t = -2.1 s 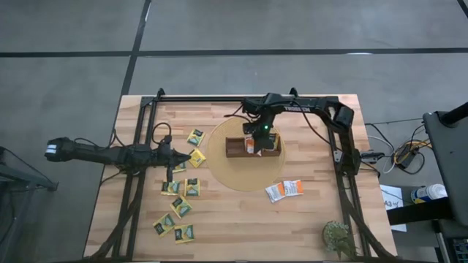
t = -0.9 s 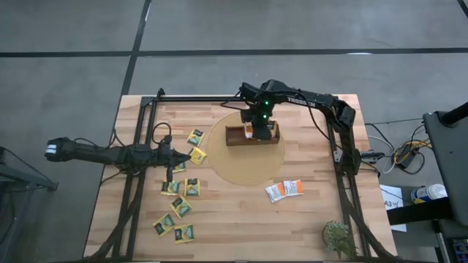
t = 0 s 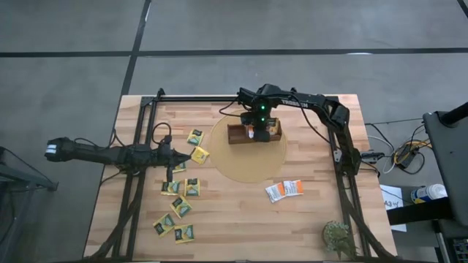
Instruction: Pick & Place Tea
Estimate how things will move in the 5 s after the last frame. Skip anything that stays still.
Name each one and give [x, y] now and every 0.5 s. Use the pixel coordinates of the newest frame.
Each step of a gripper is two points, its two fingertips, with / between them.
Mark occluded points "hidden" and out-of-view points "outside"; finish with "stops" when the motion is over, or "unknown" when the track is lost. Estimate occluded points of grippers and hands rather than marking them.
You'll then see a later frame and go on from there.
robot's right gripper: [256, 137]/[256, 137] [256, 139]/[257, 135] [257, 137]/[259, 132] [252, 148]/[255, 143] [251, 126]/[256, 120] [277, 121]/[286, 119] [264, 130]/[269, 125] [261, 140]/[265, 133] [252, 140]/[255, 134] [254, 148]/[256, 141] [263, 132]/[267, 126]

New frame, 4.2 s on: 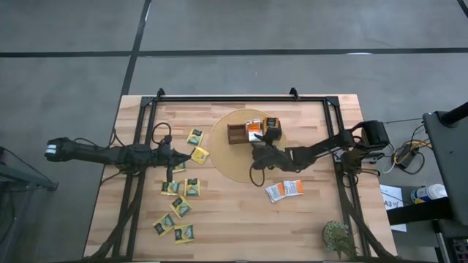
robot's right gripper: [251, 143]/[254, 136] [258, 146]/[260, 139] [266, 126]/[271, 121] [258, 137]/[261, 130] [255, 132]/[259, 125] [260, 124]/[264, 118] [258, 129]/[262, 123] [256, 136]/[259, 129] [254, 139]/[259, 133] [248, 158]/[252, 151] [242, 162]/[247, 158]

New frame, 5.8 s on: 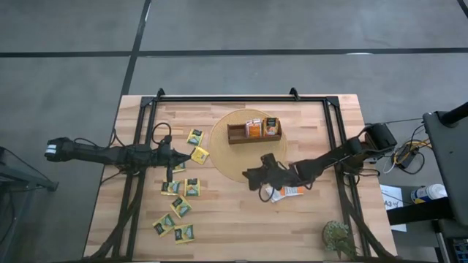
robot's right gripper: [242, 173]/[247, 171] [245, 179]/[251, 176] [249, 189]/[256, 187] [258, 201]/[266, 199] [260, 205]/[268, 202] [261, 201]/[268, 198] [268, 196]/[274, 195] [270, 197]/[274, 195] [271, 196]/[271, 196] [256, 187]/[256, 187] [254, 159]/[254, 159]

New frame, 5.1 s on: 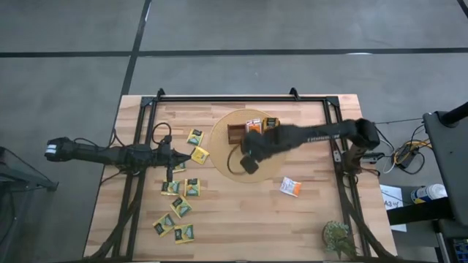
orange and white tea packet: hidden [249, 138] [253, 129] [254, 129] [254, 127] [254, 126] [255, 127] [255, 128] [255, 127] [255, 126] hidden
robot's right gripper: [254, 153]/[254, 153] [249, 145]/[249, 145] [253, 137]/[253, 137] [256, 138]/[256, 138] [257, 133]/[257, 133] [257, 127]/[257, 127] [259, 131]/[259, 131] [259, 130]/[259, 129] [258, 128]/[259, 124] [252, 126]/[254, 121] [254, 130]/[255, 124]

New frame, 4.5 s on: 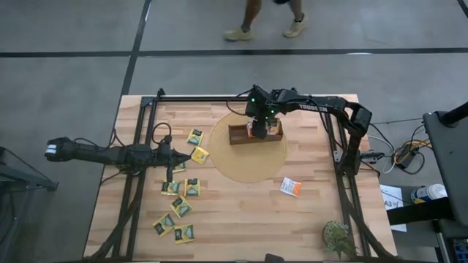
robot's right gripper: [252, 126]/[254, 121] [254, 130]/[255, 124] [252, 125]/[254, 120] [255, 138]/[256, 134] [258, 151]/[259, 148] [265, 168]/[266, 165] [268, 182]/[271, 175] [285, 182]/[290, 173] [286, 188]/[291, 180] [283, 191]/[287, 183] [282, 183]/[283, 182]

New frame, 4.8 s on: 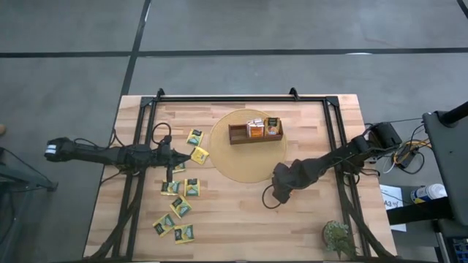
orange and white tea packet: hidden hidden hidden [266, 137] [264, 131] [260, 128] [258, 127] stops
robot's right gripper: [282, 185]/[285, 182] [277, 178]/[277, 178] [259, 152]/[259, 152] [264, 134]/[264, 134] [261, 128]/[262, 128] [260, 123]/[260, 123] [258, 122]/[258, 122] [251, 122]/[251, 122] [256, 124]/[256, 124] stops

